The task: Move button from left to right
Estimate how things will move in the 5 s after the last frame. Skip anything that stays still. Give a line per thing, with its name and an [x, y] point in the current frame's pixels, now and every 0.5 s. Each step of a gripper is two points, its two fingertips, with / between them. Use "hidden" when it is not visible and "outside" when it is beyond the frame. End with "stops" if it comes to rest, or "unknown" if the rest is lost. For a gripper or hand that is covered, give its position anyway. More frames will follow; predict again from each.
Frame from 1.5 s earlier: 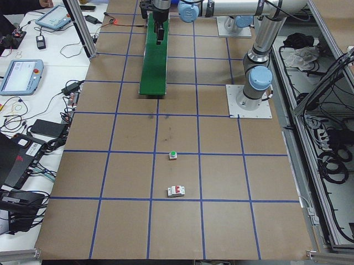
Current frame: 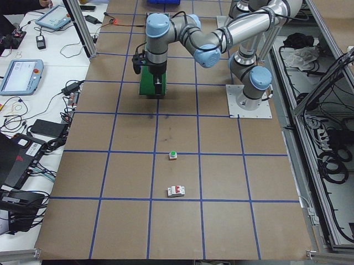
green push button: [173, 156] [173, 156] [173, 156] [173, 156] [173, 156] [173, 155] [172, 150] [165, 127] [157, 100] [152, 79] [153, 76]
black robot gripper: [158, 98]/[158, 93] [162, 126]/[162, 122] [166, 155]/[165, 151] [169, 162]/[168, 157] [171, 162]/[171, 157] [174, 162]/[173, 157] [173, 155]/[172, 151] [167, 132]/[166, 128] [159, 103]/[158, 100] [154, 80]/[153, 77] [154, 69]/[153, 66]

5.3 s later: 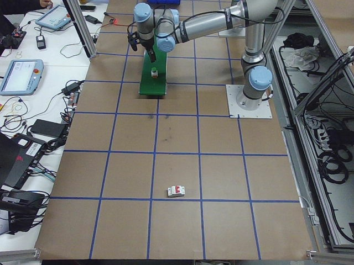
green push button: [154, 73] [155, 70] [155, 66] [155, 60] [156, 55] [157, 49] [157, 45] [157, 41] [157, 37] [158, 33] [158, 30]
black robot gripper: [154, 62]/[153, 59] [153, 53]/[153, 50] [152, 47]/[152, 44] [152, 45]/[152, 42] [152, 44]/[152, 41] [152, 43]/[152, 40] stops

